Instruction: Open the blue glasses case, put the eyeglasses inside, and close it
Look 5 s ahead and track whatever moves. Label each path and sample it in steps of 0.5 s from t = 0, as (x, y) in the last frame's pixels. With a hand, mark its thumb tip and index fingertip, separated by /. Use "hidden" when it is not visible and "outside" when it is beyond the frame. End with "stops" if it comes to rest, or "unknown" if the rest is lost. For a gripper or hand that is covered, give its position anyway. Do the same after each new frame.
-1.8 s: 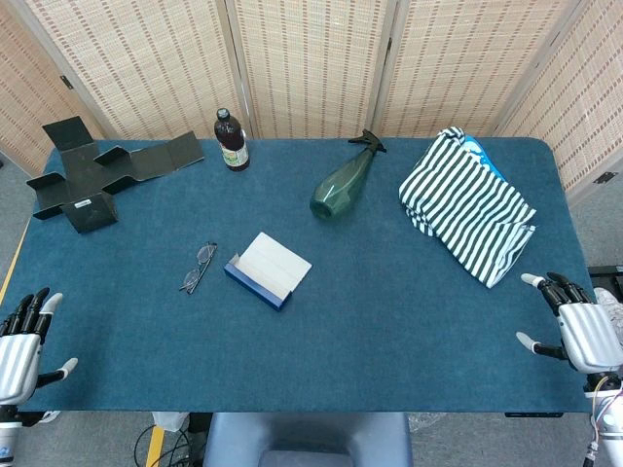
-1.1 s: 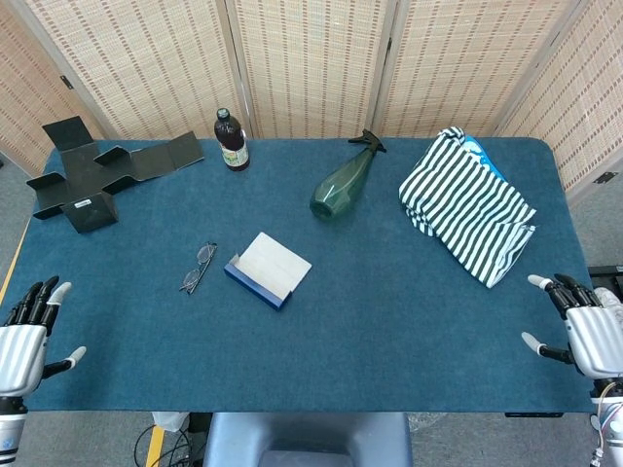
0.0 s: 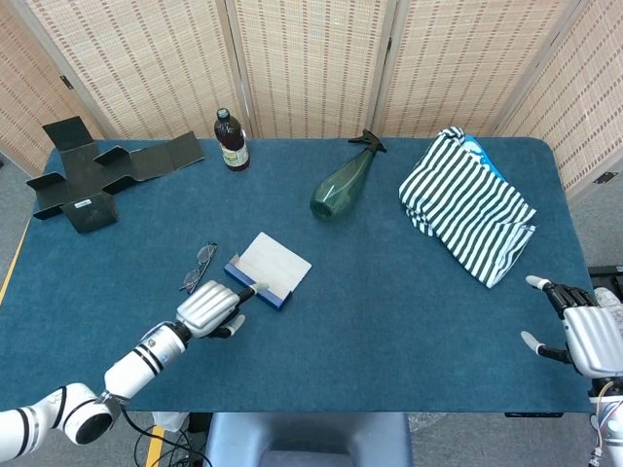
blue glasses case: (268, 270) (268, 270) (267, 290) (250, 297) (239, 302) (245, 311) (255, 331) (256, 335) (256, 335) (247, 325) (246, 317)
left robot hand: (242, 317)/(267, 286) (252, 314)/(274, 286) (245, 331)/(260, 311) (214, 315)/(230, 293) (198, 300)/(213, 277) (214, 299)/(228, 275) (238, 318)/(258, 294) (219, 337)/(237, 317) (209, 341)/(224, 327) (211, 322)/(222, 308) (222, 305)/(234, 288)
right robot hand: (523, 334)/(528, 279) (527, 334)/(532, 279) (530, 336)/(536, 281) (528, 334)/(535, 280) (530, 335)/(536, 280) (534, 336)/(542, 282) (534, 334)/(543, 281) (528, 333)/(535, 279) (531, 334)/(537, 279) (532, 334)/(541, 279) (536, 334)/(546, 279)

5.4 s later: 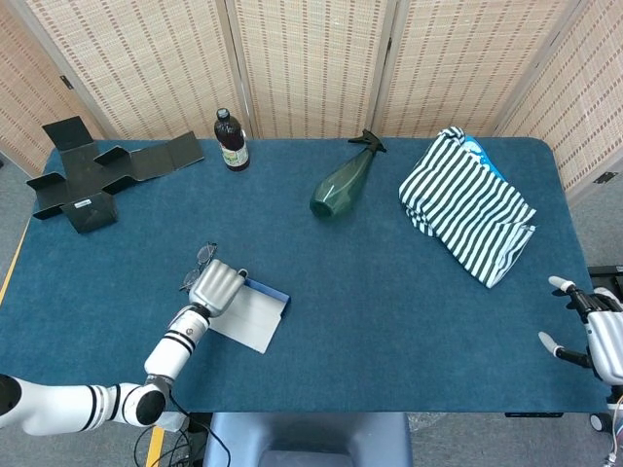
thin-framed eyeglasses: (199, 268) (199, 268) (199, 268) (185, 266) (157, 273) (143, 286) (144, 287) (152, 293) (162, 301) stops
left robot hand: (234, 292)/(245, 273) (213, 281)/(226, 258) (205, 277)/(216, 260) (195, 272)/(202, 255) (164, 276)/(167, 259) (138, 282)/(142, 262) (125, 275)/(130, 256) (132, 292)/(136, 276) (145, 303)/(151, 284) (154, 299)/(162, 274) (153, 304)/(161, 281)

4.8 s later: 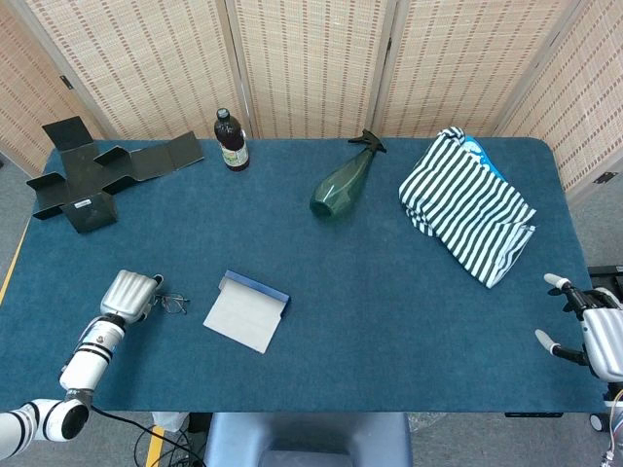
thin-framed eyeglasses: (162, 302) (162, 302) (164, 302) (164, 301) (170, 301) (199, 307) (234, 314) (240, 310) stops
left robot hand: (153, 303)/(161, 279) (156, 305)/(162, 284) (161, 304)/(165, 288) (163, 302)/(165, 290) (169, 302)/(172, 290) (198, 309)/(204, 296) (231, 315)/(239, 301) (236, 313)/(249, 293) (221, 313)/(239, 283) (196, 313)/(211, 283) (199, 319)/(213, 290)
right robot hand: (536, 331)/(546, 276) (542, 328)/(553, 273) (544, 329)/(555, 274) (545, 330)/(556, 275) (544, 330)/(555, 275) (545, 331)/(556, 275) stops

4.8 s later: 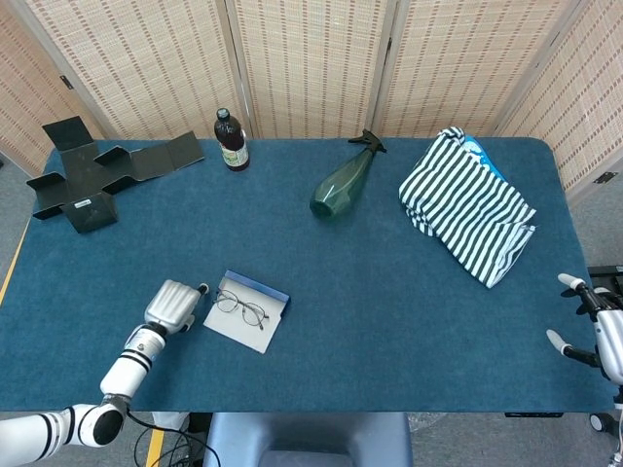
thin-framed eyeglasses: (241, 308) (247, 310) (250, 312) (250, 312) (250, 312) (252, 299) stops
left robot hand: (193, 317)/(206, 288) (207, 322)/(222, 294) (210, 320)/(225, 291) (225, 319)/(246, 283) (237, 316)/(264, 275) (239, 303)/(260, 261) (234, 299)/(254, 259) (217, 326)/(240, 289) (217, 338)/(243, 303) (222, 337)/(247, 302) (224, 334)/(248, 298)

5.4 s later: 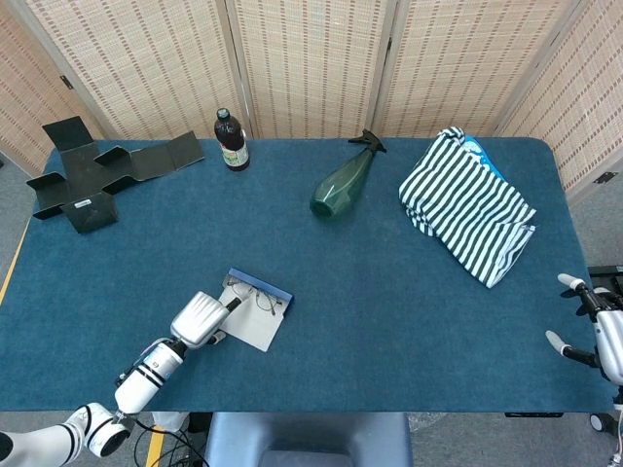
blue glasses case: (250, 308) (257, 301) (261, 297) (262, 296) (249, 303) (238, 300) (240, 288) (244, 273) (239, 256) (234, 249) (233, 247)
thin-framed eyeglasses: (255, 296) (260, 292) (262, 290) (263, 288) (252, 295) (241, 296) (240, 287) (243, 273) (240, 257) hidden hidden
left robot hand: (225, 333)/(248, 295) (232, 322)/(248, 285) (242, 317)/(253, 286) (247, 317)/(258, 295) (229, 322)/(239, 304) (220, 317)/(231, 299) (225, 302)/(239, 283) (234, 286)/(251, 263) (234, 272)/(256, 237) (225, 261)/(247, 218) (219, 253)/(234, 210)

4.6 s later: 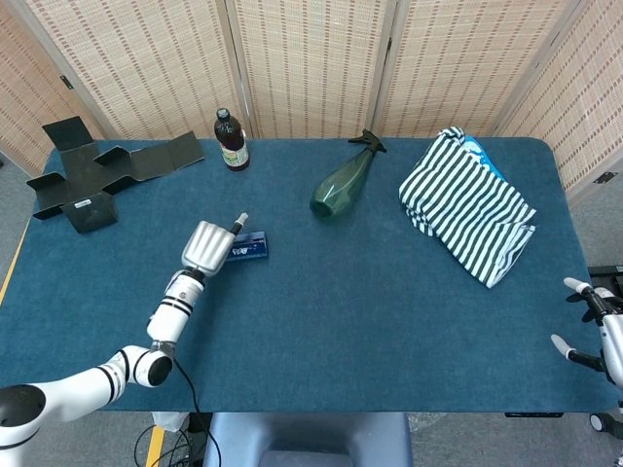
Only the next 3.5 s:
left robot hand: (223, 259)/(245, 215) (218, 252)/(232, 208) (223, 261)/(239, 218) (226, 268)/(242, 227) (224, 266)/(234, 231) (225, 269)/(235, 233) (192, 267)/(200, 217) (113, 297)/(112, 252)
right robot hand: (552, 337)/(566, 280) (553, 336)/(567, 280) (553, 336)/(567, 280) (555, 337)/(568, 281) (557, 337)/(570, 281) (552, 335)/(566, 279) (547, 333)/(559, 277) (536, 333)/(543, 277)

